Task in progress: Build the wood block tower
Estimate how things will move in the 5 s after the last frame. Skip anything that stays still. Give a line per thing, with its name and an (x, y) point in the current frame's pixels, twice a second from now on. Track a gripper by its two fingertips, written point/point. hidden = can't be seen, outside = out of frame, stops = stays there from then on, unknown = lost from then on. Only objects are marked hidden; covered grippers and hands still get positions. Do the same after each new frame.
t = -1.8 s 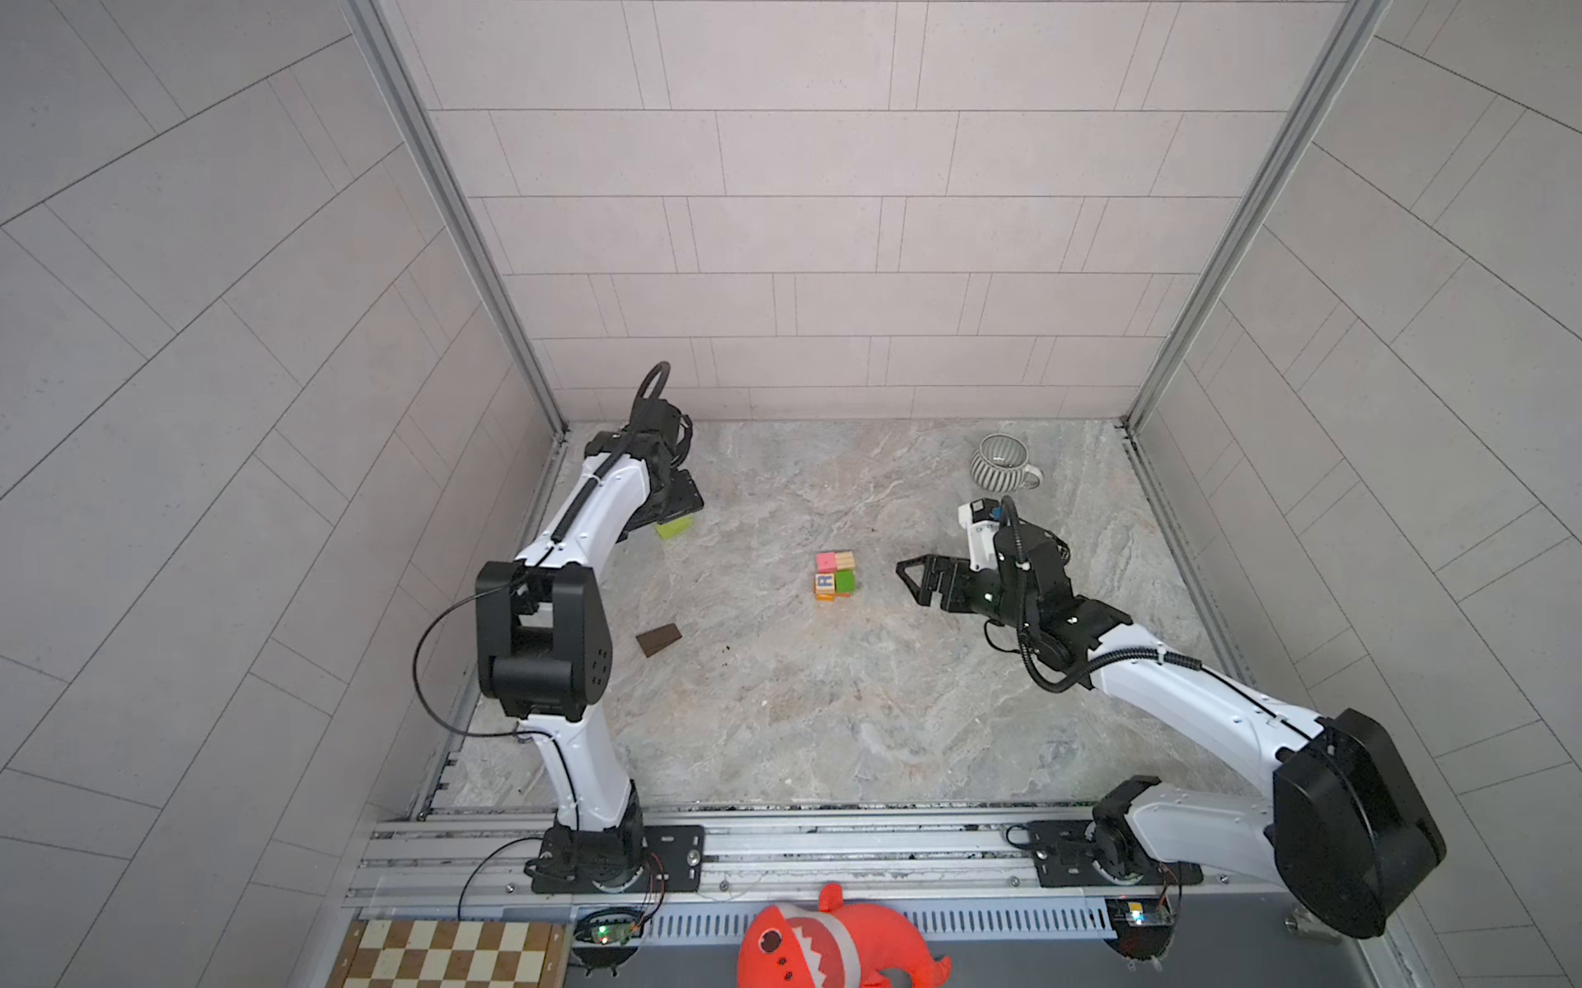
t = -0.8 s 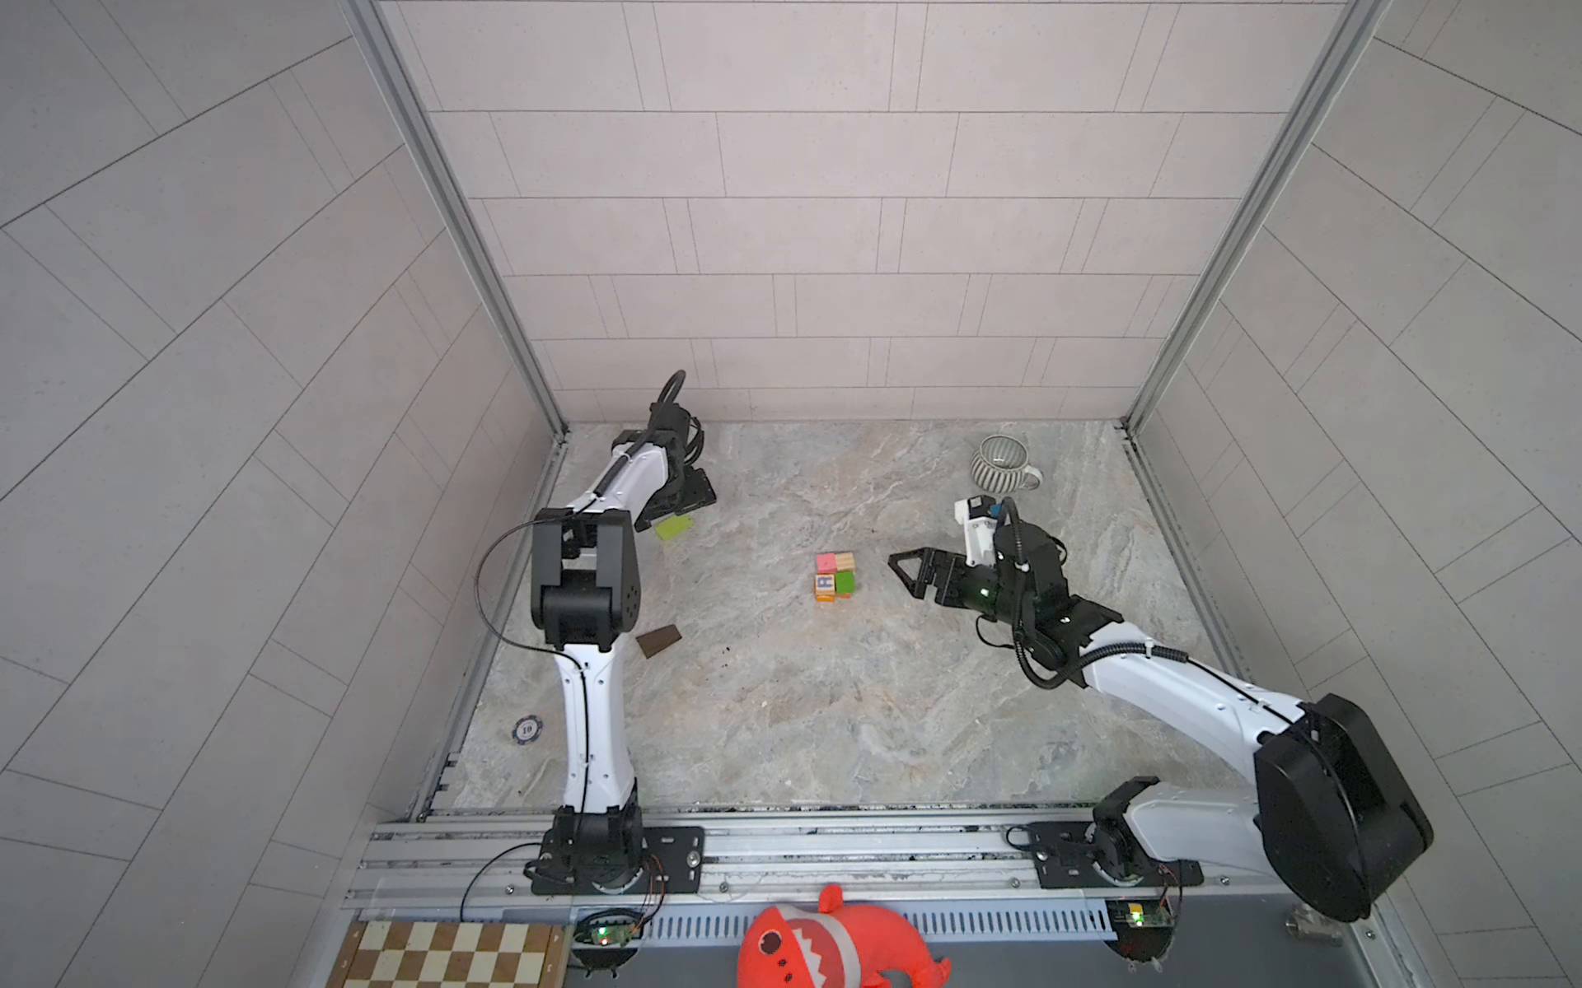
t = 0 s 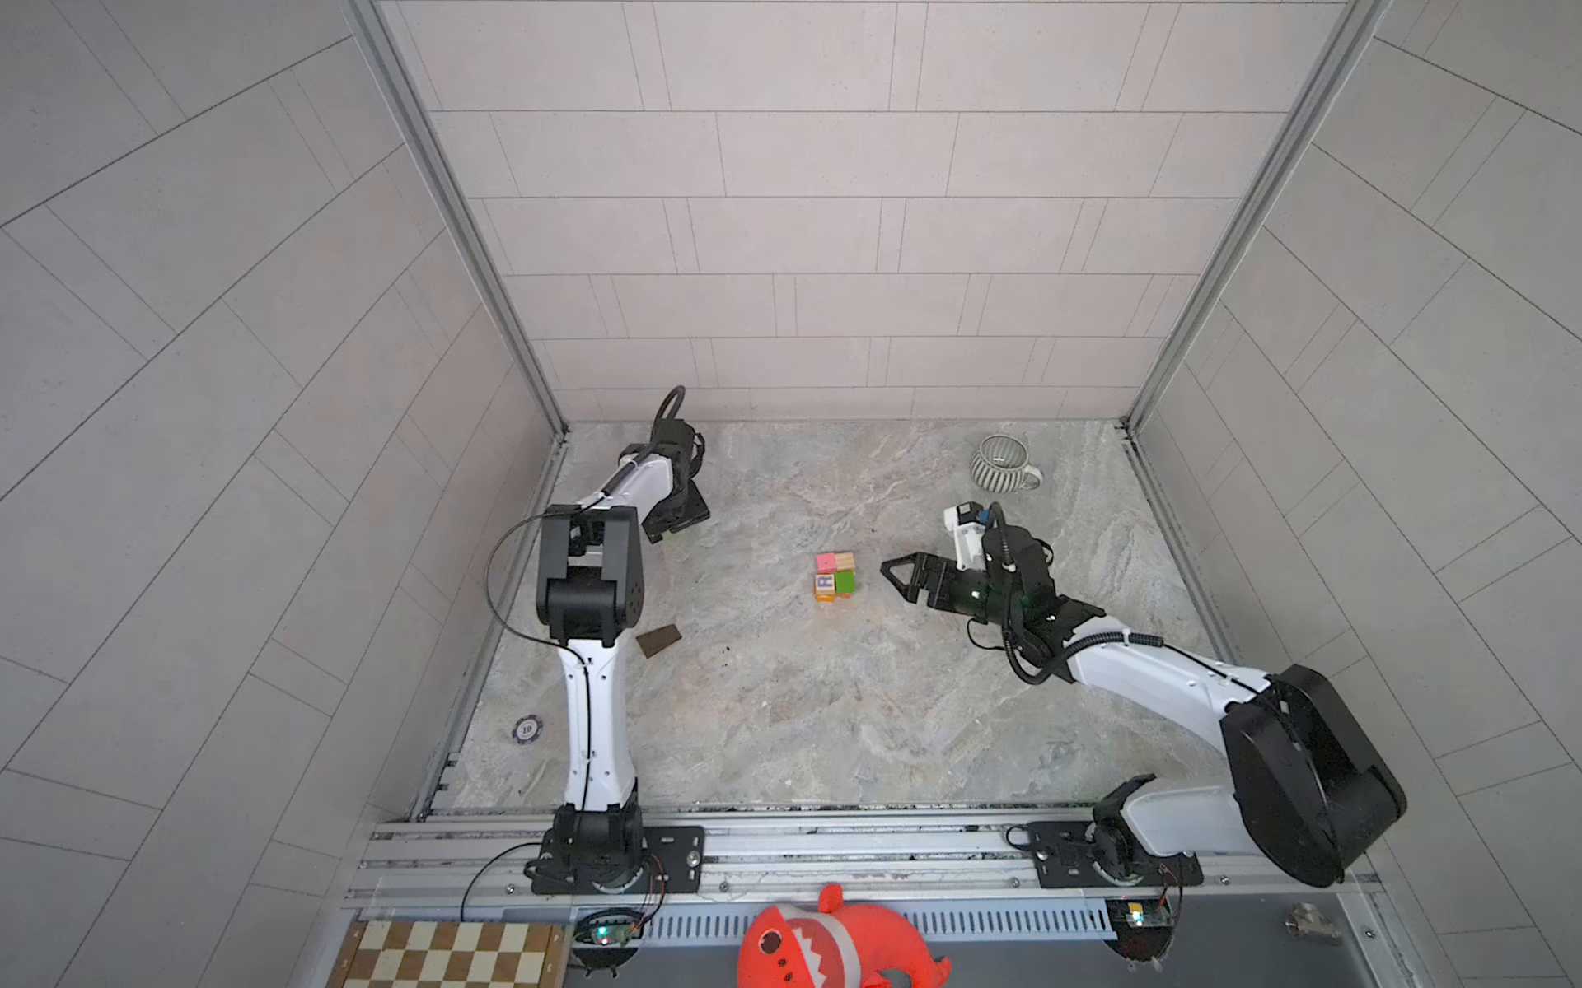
left gripper: (657, 536)/(702, 516) (670, 541)/(714, 524) (752, 553)/(797, 548) (793, 570)/(837, 568) (823, 588)/(868, 585) (823, 581)/(870, 579) (813, 576)/(860, 573) (809, 575)/(862, 573) (764, 583)/(832, 575) (654, 627)/(719, 595) (638, 652)/(705, 617)
right gripper: (880, 566)/(907, 600) (887, 568)/(915, 605) (935, 605)/(960, 640) (951, 618)/(974, 653) (959, 625)/(981, 659) (959, 625)/(981, 659) (959, 627)/(984, 662) (957, 632)/(981, 667) (955, 628)/(979, 662) (944, 612)/(967, 644) (932, 611)/(956, 643)

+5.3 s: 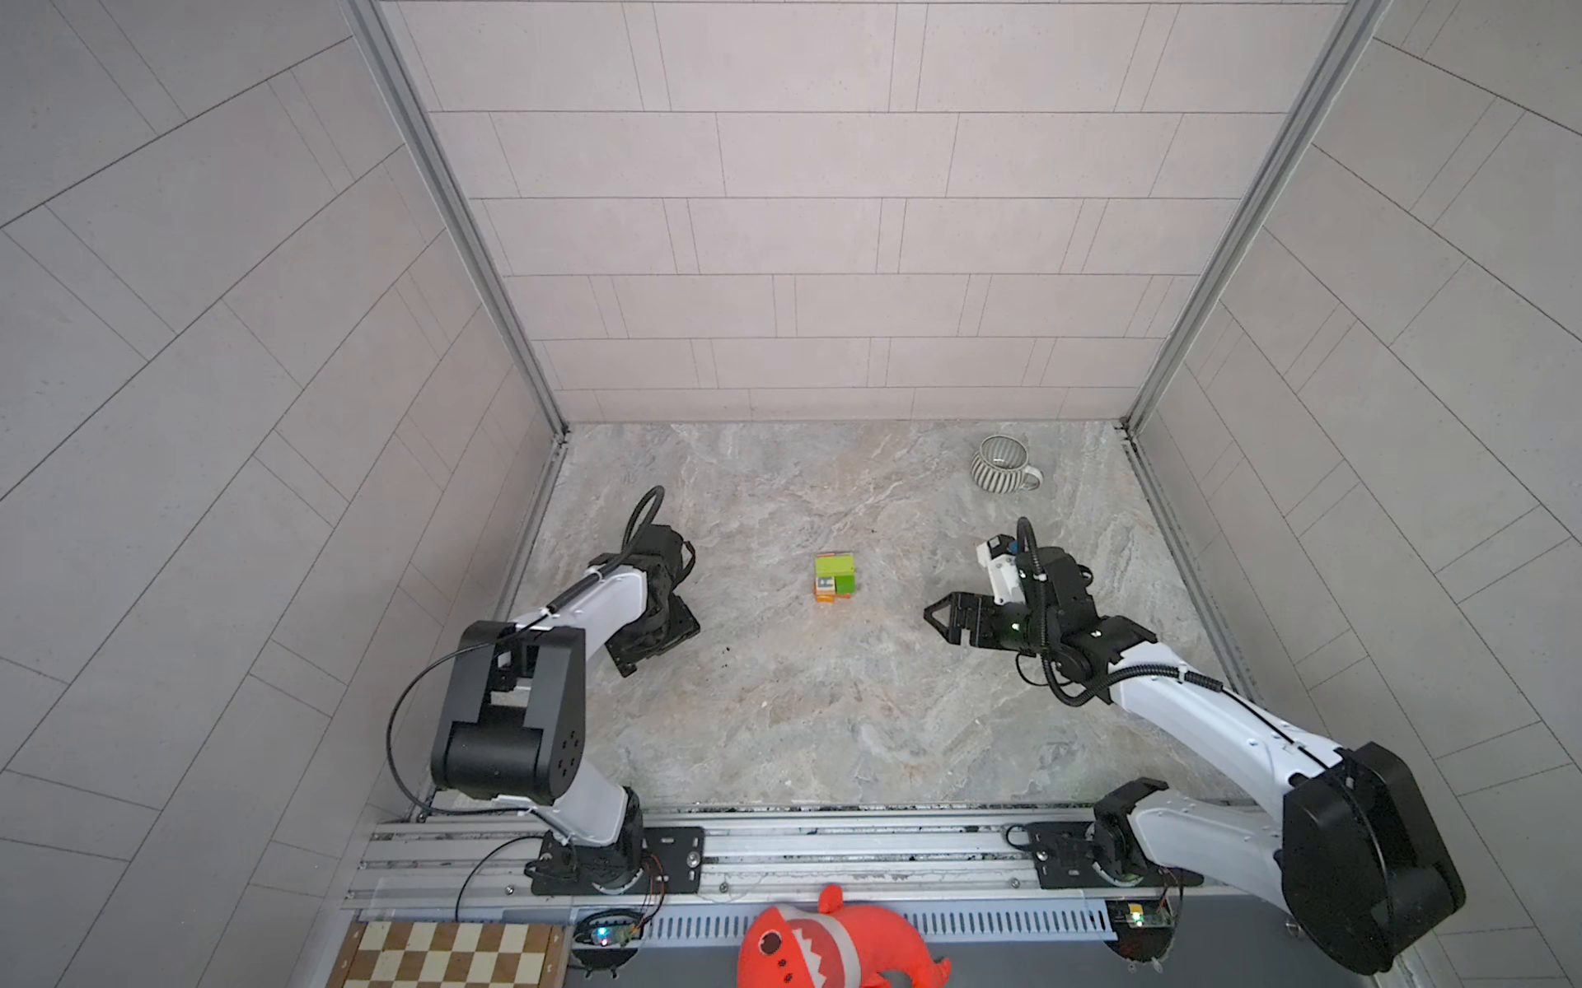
left gripper: (628, 667)/(697, 630) (663, 647)/(722, 617) (698, 627)/(747, 603) (697, 606)/(736, 602) (643, 583)/(672, 617) stops
right gripper: (925, 610)/(949, 642) (917, 601)/(942, 633) (909, 591)/(934, 623) (852, 587)/(872, 621) (722, 590)/(727, 630) (696, 592)/(699, 625) (701, 600)/(706, 624) (708, 600)/(713, 622) (715, 603)/(720, 627) (733, 595)/(738, 621) (749, 562)/(759, 595)

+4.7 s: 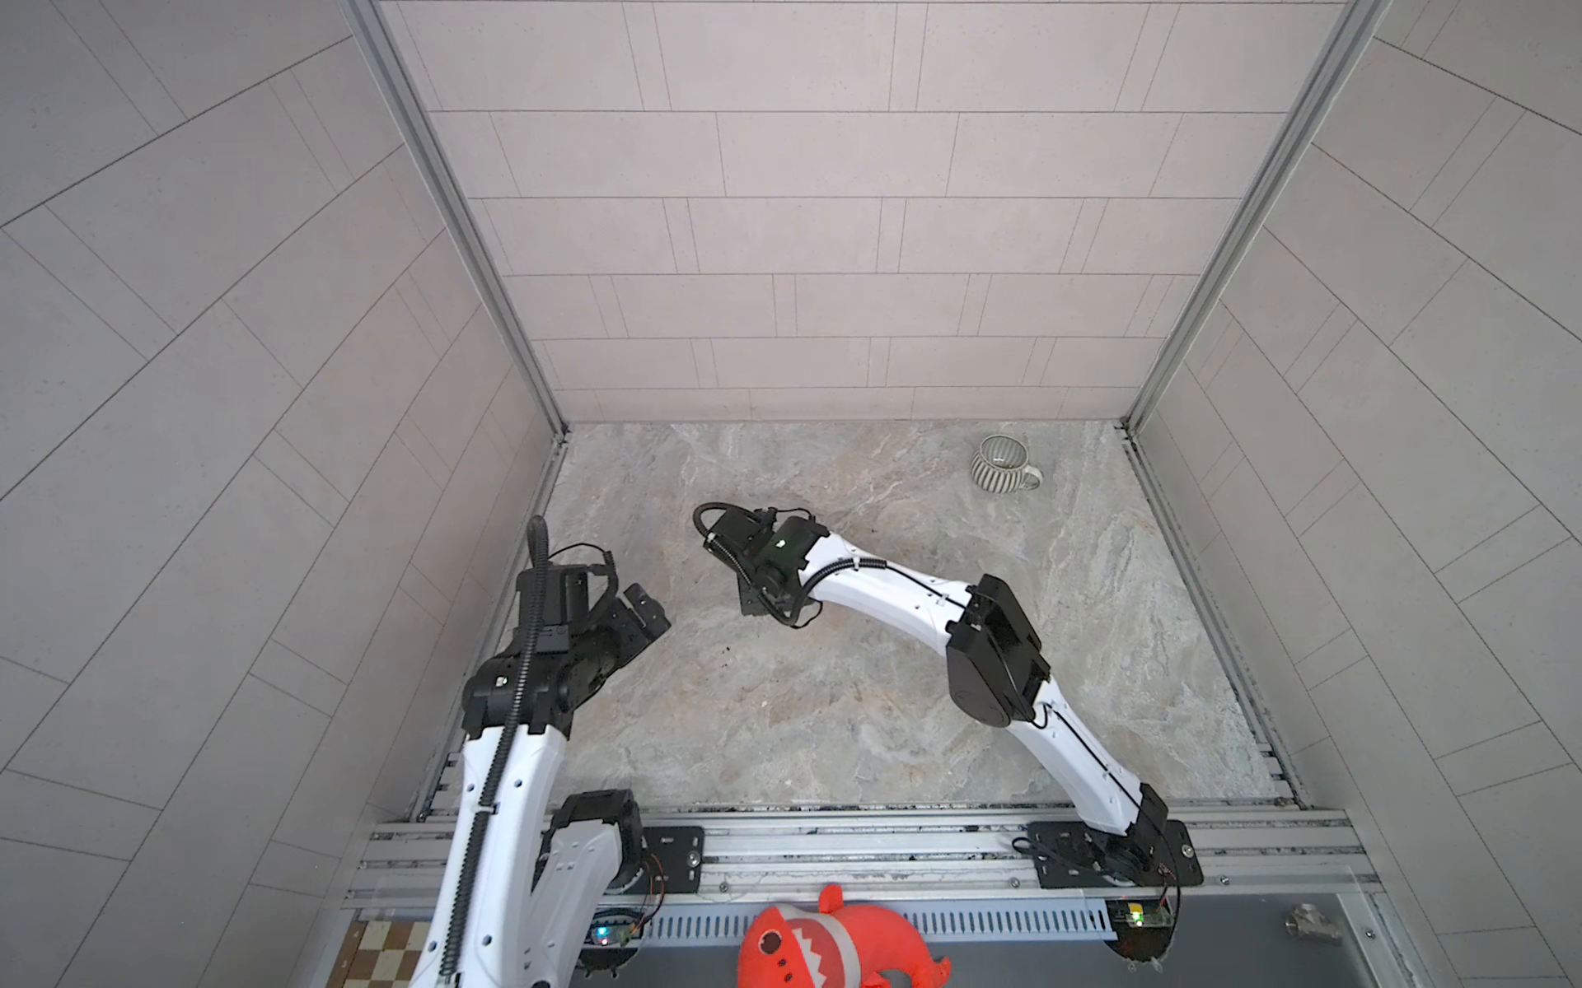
left gripper: (635, 588)/(667, 625) (646, 583)/(677, 618) (658, 576)/(688, 610) (664, 575)/(691, 607) (671, 573)/(698, 607) (679, 570)/(704, 606) (685, 568)/(709, 605) (685, 568)/(709, 605) (685, 568)/(709, 605) (685, 562)/(709, 599) (685, 552)/(709, 589)
right gripper: (742, 588)/(747, 615) (764, 550)/(777, 583) (814, 541)/(832, 568) (819, 553)/(836, 578) (821, 551)/(838, 576) (824, 550)/(841, 574) (825, 548)/(842, 572) (823, 546)/(840, 571) (823, 544)/(843, 571) (835, 548)/(862, 576) (854, 556)/(889, 585)

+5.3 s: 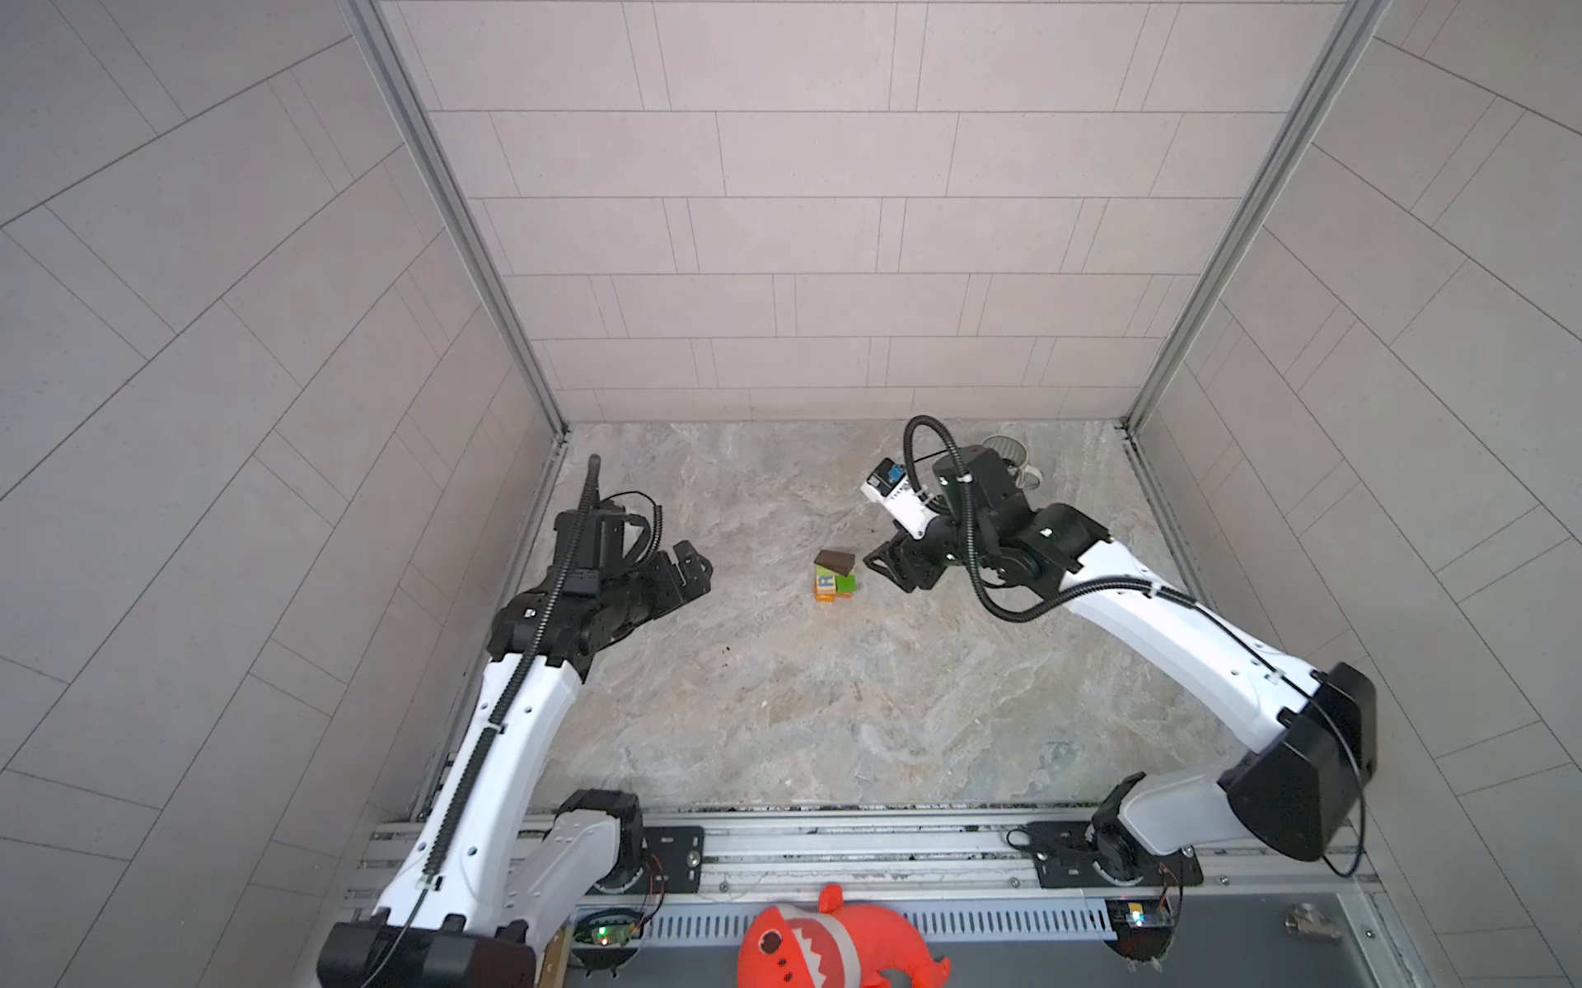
left gripper: (685, 546)/(709, 583) (706, 546)/(732, 588) (676, 539)/(718, 571) (588, 543)/(667, 546) (582, 576)/(679, 559) (591, 577)/(695, 555) (590, 576)/(696, 554) (588, 573)/(695, 551) (592, 582)/(697, 562) (594, 581)/(698, 563) (593, 568)/(697, 548)
right gripper: (865, 561)/(905, 590) (955, 592)/(983, 636) (1029, 602)/(1079, 645) (1054, 583)/(1165, 609) (1042, 573)/(1141, 599) (1022, 559)/(1116, 576) stops

